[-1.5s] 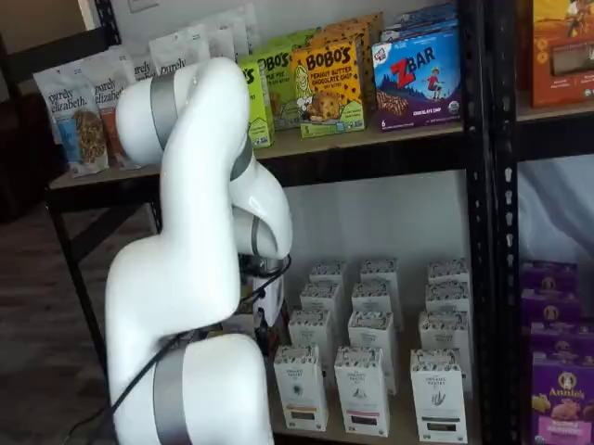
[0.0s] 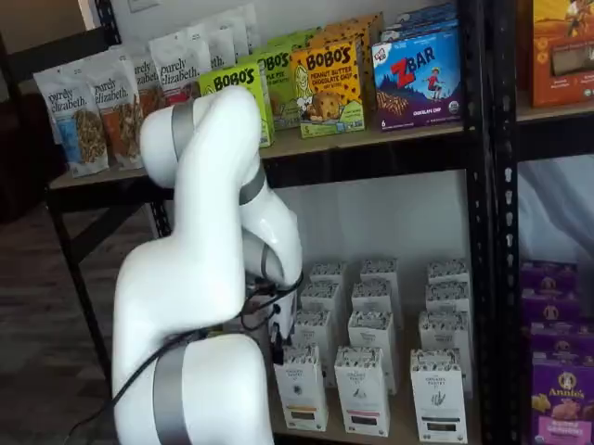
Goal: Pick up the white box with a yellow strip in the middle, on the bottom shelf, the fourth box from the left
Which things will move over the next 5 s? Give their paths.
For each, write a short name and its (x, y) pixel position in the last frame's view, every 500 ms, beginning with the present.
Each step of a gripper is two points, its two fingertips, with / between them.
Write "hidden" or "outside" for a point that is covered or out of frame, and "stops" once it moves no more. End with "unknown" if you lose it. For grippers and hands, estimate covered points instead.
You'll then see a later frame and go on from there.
gripper: (279, 354)/(288, 326) (285, 353)/(293, 324) (293, 355)/(301, 327) (296, 359)/(304, 331) (298, 362)/(306, 335) (298, 368)/(306, 341) (296, 371)/(304, 345) (296, 371)/(303, 348) (296, 370)/(303, 348) (297, 368)/(303, 349) (298, 365)/(303, 350)

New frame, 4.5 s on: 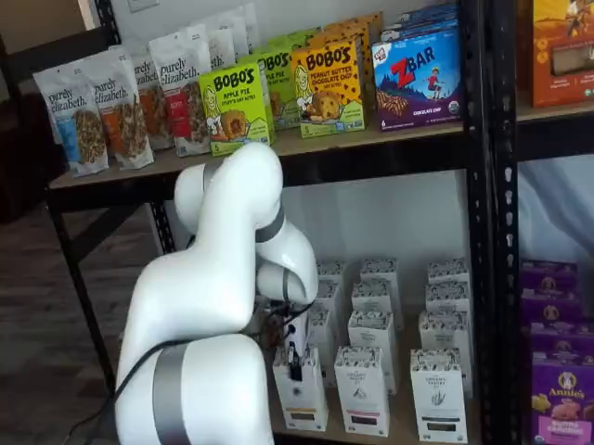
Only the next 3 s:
white box with yellow strip: (301, 388) (302, 388) (298, 390) (293, 398) (289, 405) (285, 411) (282, 416)
gripper: (297, 368)/(303, 349) (298, 365)/(303, 350) (295, 368)/(299, 352) (288, 375)/(293, 359) (281, 383)/(287, 366) (275, 390)/(281, 371) (274, 390)/(280, 371)

